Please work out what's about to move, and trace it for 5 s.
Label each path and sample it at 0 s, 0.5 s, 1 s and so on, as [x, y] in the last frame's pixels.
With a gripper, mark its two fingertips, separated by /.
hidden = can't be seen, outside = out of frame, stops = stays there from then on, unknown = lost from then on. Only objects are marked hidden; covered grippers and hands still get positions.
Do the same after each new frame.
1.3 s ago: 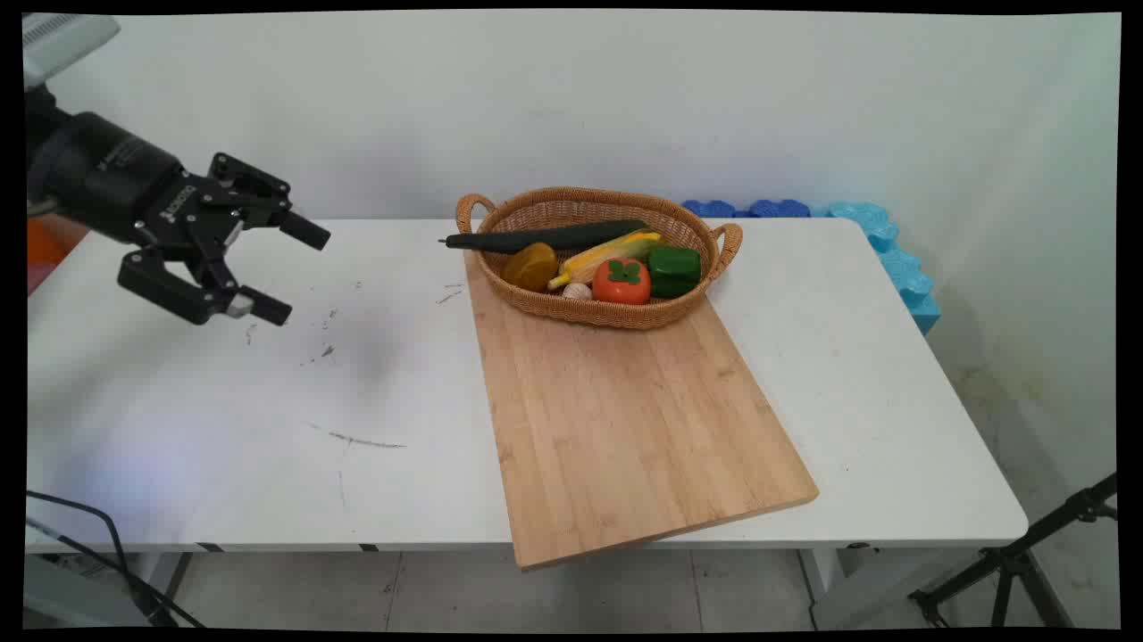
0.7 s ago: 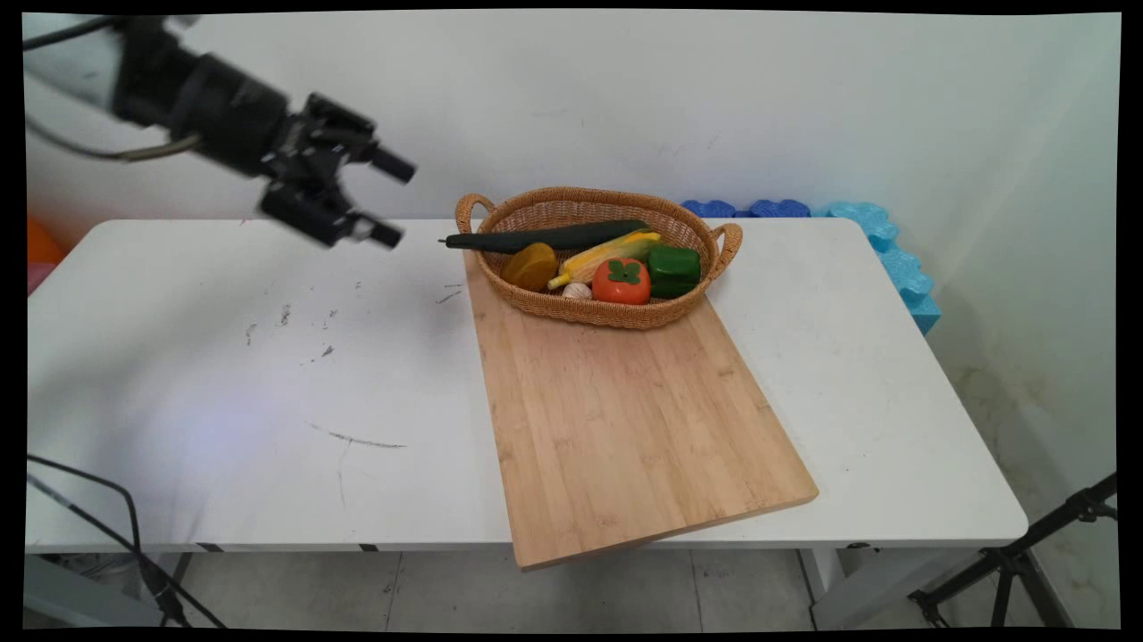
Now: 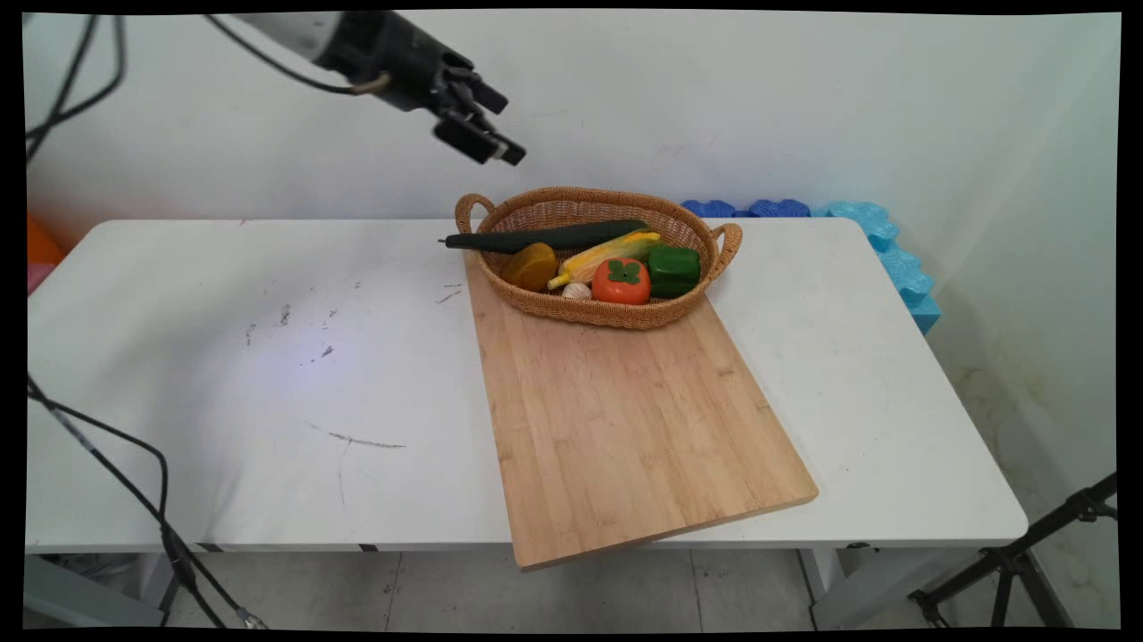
long dark green cucumber: [546, 237] [546, 237] [546, 237] [546, 237] [546, 237] [548, 236] [549, 224] [540, 204] [530, 231] [536, 292] [561, 329]
black two-finger gripper: [504, 105]/[521, 159] [544, 152]/[557, 167] [559, 185]/[568, 196] [572, 215]/[577, 225] [574, 222]/[580, 235] [576, 225]/[582, 239] [574, 214]/[580, 228] [562, 194]/[568, 209] [551, 219]/[555, 236] [560, 281]/[558, 300] [585, 319]/[584, 337]

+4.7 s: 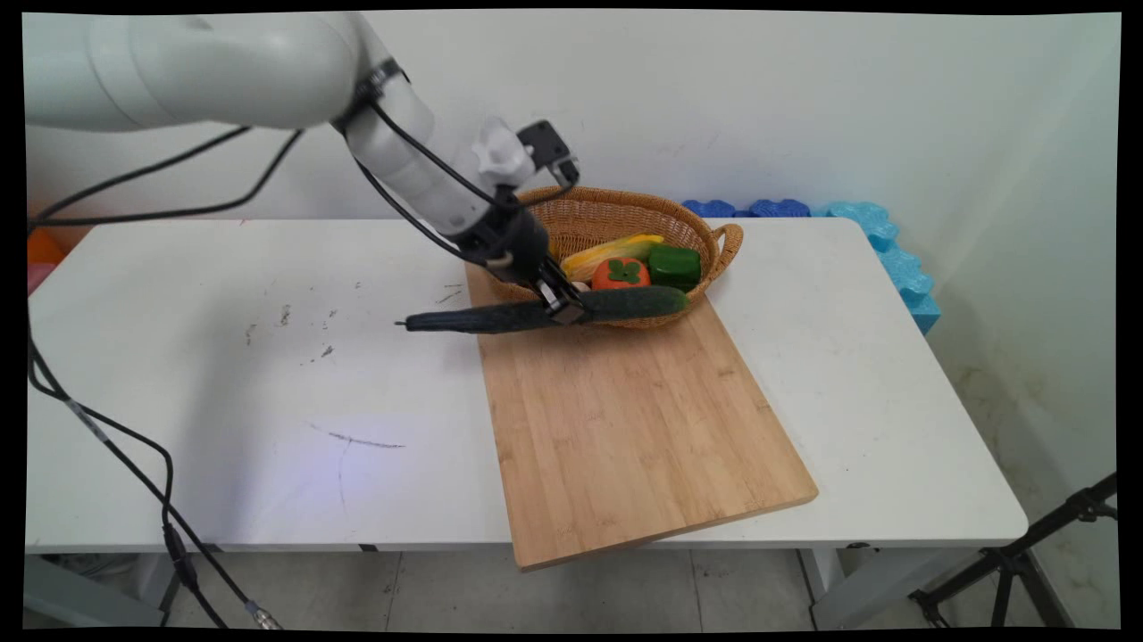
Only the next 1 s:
long dark green cucumber: [546, 312] [572, 343] [586, 358]
black two-finger gripper: [571, 301]/[570, 321] [595, 333]/[595, 351] [607, 350]/[607, 367]

